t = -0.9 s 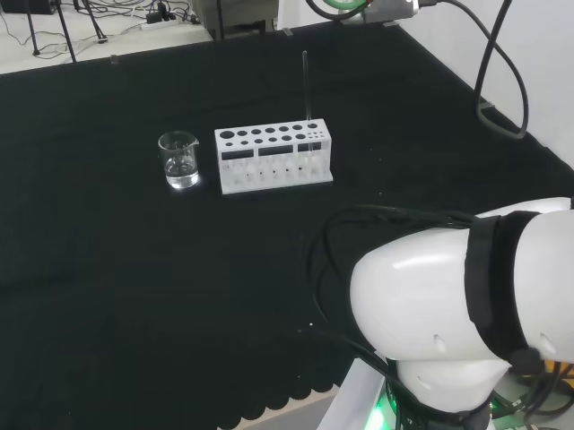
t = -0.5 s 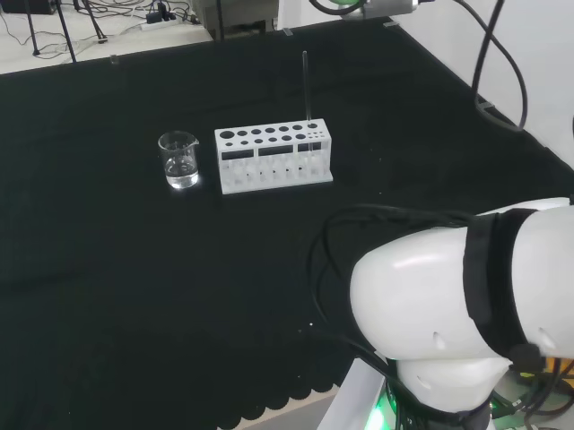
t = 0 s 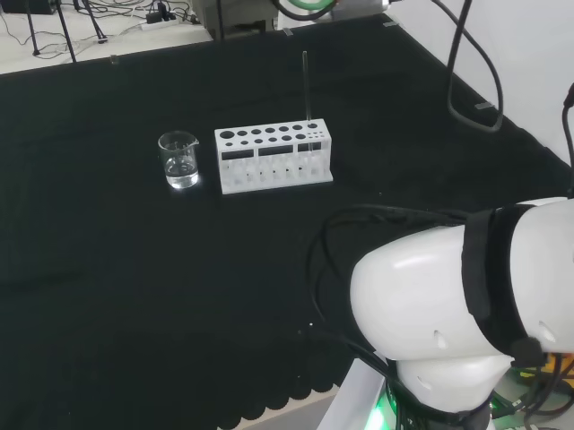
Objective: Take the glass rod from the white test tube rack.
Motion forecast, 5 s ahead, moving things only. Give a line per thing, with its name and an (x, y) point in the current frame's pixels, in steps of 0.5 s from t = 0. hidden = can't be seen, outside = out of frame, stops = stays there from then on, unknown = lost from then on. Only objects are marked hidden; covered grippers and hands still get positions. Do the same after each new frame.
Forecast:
robot's hand: outside outside outside outside outside outside outside outside (320, 10) (311, 29) (310, 50)

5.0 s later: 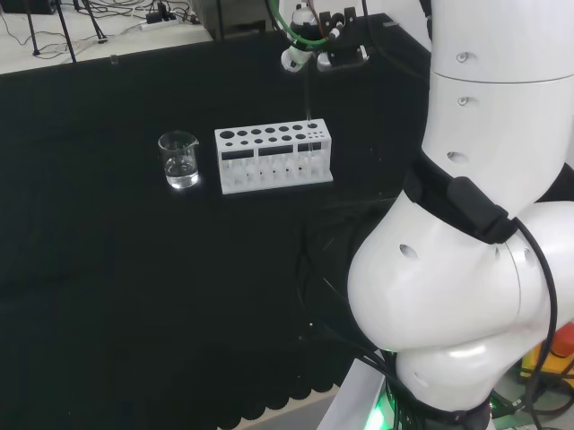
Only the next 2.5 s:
clear glass rod: (308, 113) (308, 113) (308, 113) (307, 111) (307, 101) (306, 91)
robot's hand: (310, 50) (315, 65) (318, 67) (319, 69) (319, 70) (318, 56)

